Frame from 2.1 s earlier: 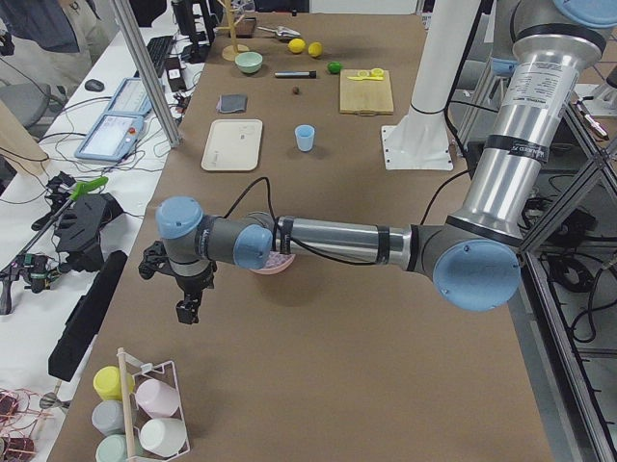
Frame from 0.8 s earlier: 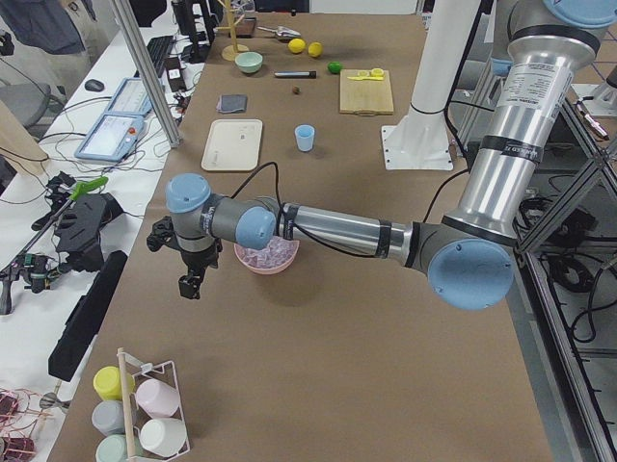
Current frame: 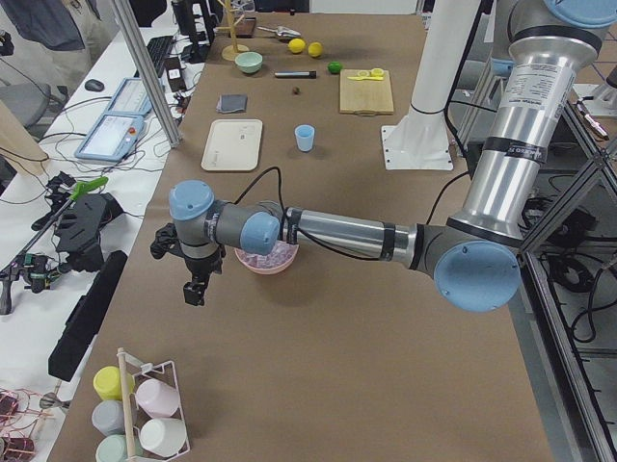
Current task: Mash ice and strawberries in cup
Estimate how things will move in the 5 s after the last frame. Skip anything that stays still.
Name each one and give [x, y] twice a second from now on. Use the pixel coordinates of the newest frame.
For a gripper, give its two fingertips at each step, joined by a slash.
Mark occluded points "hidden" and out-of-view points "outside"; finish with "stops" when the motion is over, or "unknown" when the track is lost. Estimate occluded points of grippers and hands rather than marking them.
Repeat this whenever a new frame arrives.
robot's left gripper: [201, 304]/[217, 276] [200, 303]/[216, 275] [203, 288]/[219, 260] [211, 260]/[228, 234] [225, 241]/[245, 221] [233, 241]/[254, 224] [241, 244]/[262, 228] [245, 249]/[265, 234] [246, 249]/[263, 237] [253, 246]/[256, 244] [249, 243]/[249, 243]

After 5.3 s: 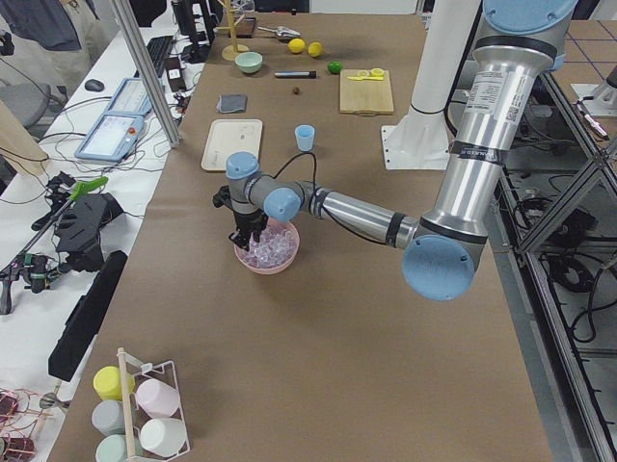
clear ice cube: [257, 247] [257, 247] [257, 247] [258, 247] [259, 246] [260, 244] [257, 233] [259, 206] [267, 170] [279, 154] [291, 141]
robot's left gripper: [248, 250]/[255, 245] [248, 253]/[268, 236] [254, 253]/[273, 237] [253, 255]/[272, 239] [250, 259]/[269, 244] [256, 251]/[262, 246] [253, 242]/[259, 237] [245, 214]/[251, 208] [260, 173]/[265, 167] [286, 152]/[290, 146] [300, 132]/[303, 126]

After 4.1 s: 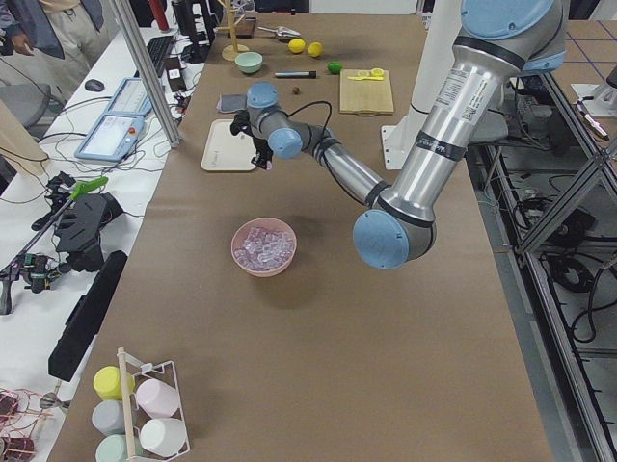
clear ice cube: [268, 166] [280, 153] [293, 140] [303, 130] hidden hidden hidden hidden hidden hidden hidden
robot's left gripper: [263, 170]/[268, 164] [289, 150]/[292, 144] [300, 130]/[303, 124] [303, 128]/[307, 123] [302, 130]/[309, 120] [289, 134]/[300, 115] [272, 149]/[286, 130] [255, 176]/[273, 159] [235, 217]/[258, 201] [234, 239]/[257, 223] [242, 252]/[265, 237]

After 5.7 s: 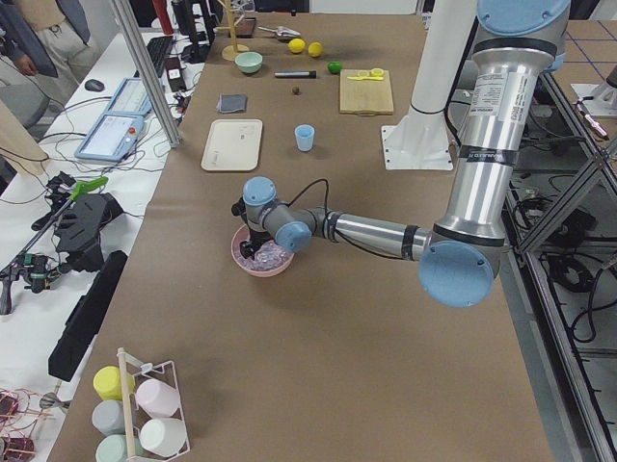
clear ice cube: [266, 252] [265, 252] [263, 239] [262, 225] [264, 205] [276, 178] [287, 150] [297, 131] [304, 133] hidden hidden
robot's left gripper: [253, 258]/[275, 245] [257, 259]/[273, 249] [260, 255]/[271, 248] [260, 241]/[270, 233] [252, 209]/[262, 200] [262, 167]/[270, 158] [282, 143]/[288, 133] [296, 132]/[302, 123] [303, 134]/[308, 126] [306, 135]/[311, 127] [301, 133]/[312, 117]

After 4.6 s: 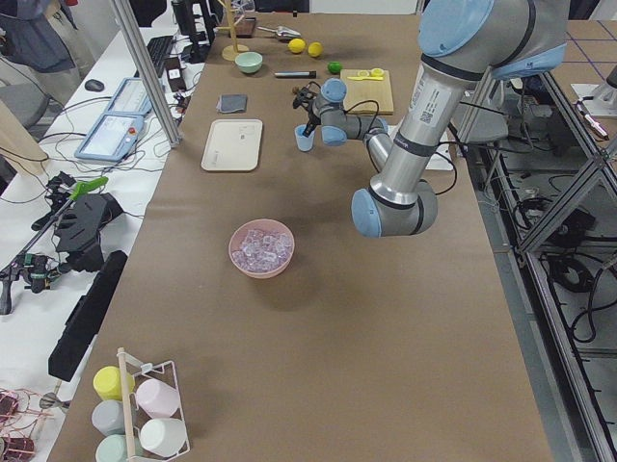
robot's left gripper: [306, 135]/[311, 126] [298, 133]/[309, 116] [280, 140]/[291, 122] [259, 162]/[275, 145] [240, 189]/[260, 173] [224, 210]/[248, 194] [208, 231]/[236, 215] [202, 237]/[232, 222] stops
robot's right gripper: [292, 15]/[290, 5] [291, 14]/[289, 5] [289, 10]/[286, 2] [287, 13]/[284, 5] [285, 27]/[283, 20] [285, 48]/[284, 40] [292, 73]/[292, 62] [293, 86]/[296, 75] [290, 89]/[294, 78] [288, 93]/[293, 82] [288, 93]/[293, 84]

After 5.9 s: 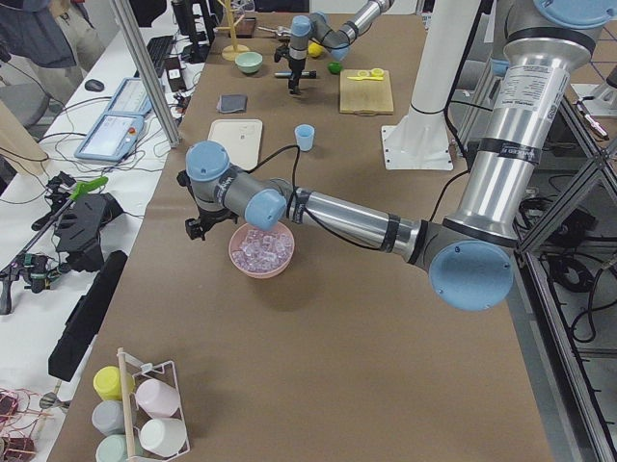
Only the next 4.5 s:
small red strawberry: [296, 90] [295, 90] [294, 89] [289, 84] [291, 87] [296, 96] [301, 104] [303, 112] [303, 118] [306, 123]
robot's right gripper: [290, 92]/[293, 84] [290, 92]/[294, 85] [291, 91]/[293, 87] [286, 85]/[287, 81] [281, 83]/[283, 80] [290, 90]/[290, 88] [298, 103]/[298, 101] [300, 113]/[299, 111] [301, 119]/[299, 116] [304, 124]/[302, 121]

